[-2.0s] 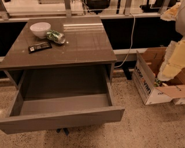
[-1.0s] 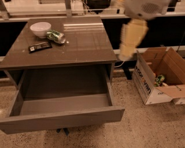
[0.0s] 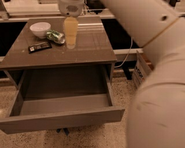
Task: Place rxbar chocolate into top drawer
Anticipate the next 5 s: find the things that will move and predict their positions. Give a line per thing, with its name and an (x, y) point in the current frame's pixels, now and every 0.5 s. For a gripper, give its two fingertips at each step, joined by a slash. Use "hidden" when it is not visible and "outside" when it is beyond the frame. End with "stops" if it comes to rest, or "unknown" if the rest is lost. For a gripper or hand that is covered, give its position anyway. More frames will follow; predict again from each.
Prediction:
black rxbar chocolate bar: (40, 47) (40, 47) (40, 47) (40, 47) (40, 47) (40, 47) (40, 47) (40, 48) (40, 49) (41, 52) (43, 57)
robot gripper with yellow fingers: (71, 47)/(68, 3) (68, 53)/(66, 13) (66, 54)/(62, 16) (57, 52)/(54, 17) (48, 52)/(45, 20) (47, 57)/(42, 26) (45, 61)/(40, 32) (45, 61)/(40, 36) (45, 61)/(40, 44) (44, 60)/(41, 50) (44, 60)/(42, 54)

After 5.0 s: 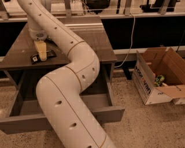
black rxbar chocolate bar: (43, 57) (43, 57) (43, 57) (43, 57) (43, 57) (43, 56) (43, 54) (43, 53) (42, 51) (48, 35) (48, 32)
robot gripper with yellow fingers: (44, 60)/(42, 54) (44, 60)/(42, 54) (44, 60)/(42, 54) (44, 60)/(42, 54) (44, 59)/(42, 54) (44, 59)/(42, 53) (43, 57)/(42, 52) (43, 56)/(42, 51) (42, 54)/(41, 49) (48, 39)/(47, 33) (48, 37)/(48, 29)

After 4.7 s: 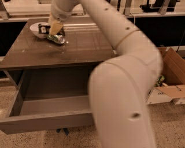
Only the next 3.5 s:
black rxbar chocolate bar: (51, 30) (46, 33) (44, 37) (44, 46) (46, 67) (53, 82) (60, 93) (67, 98)
robot gripper with yellow fingers: (52, 34)/(51, 27) (47, 39)/(46, 30) (44, 42)/(45, 34) (44, 52)/(45, 42) (46, 73)/(46, 63) (52, 87)/(52, 79) (60, 97)/(60, 90) (66, 102)/(67, 96)

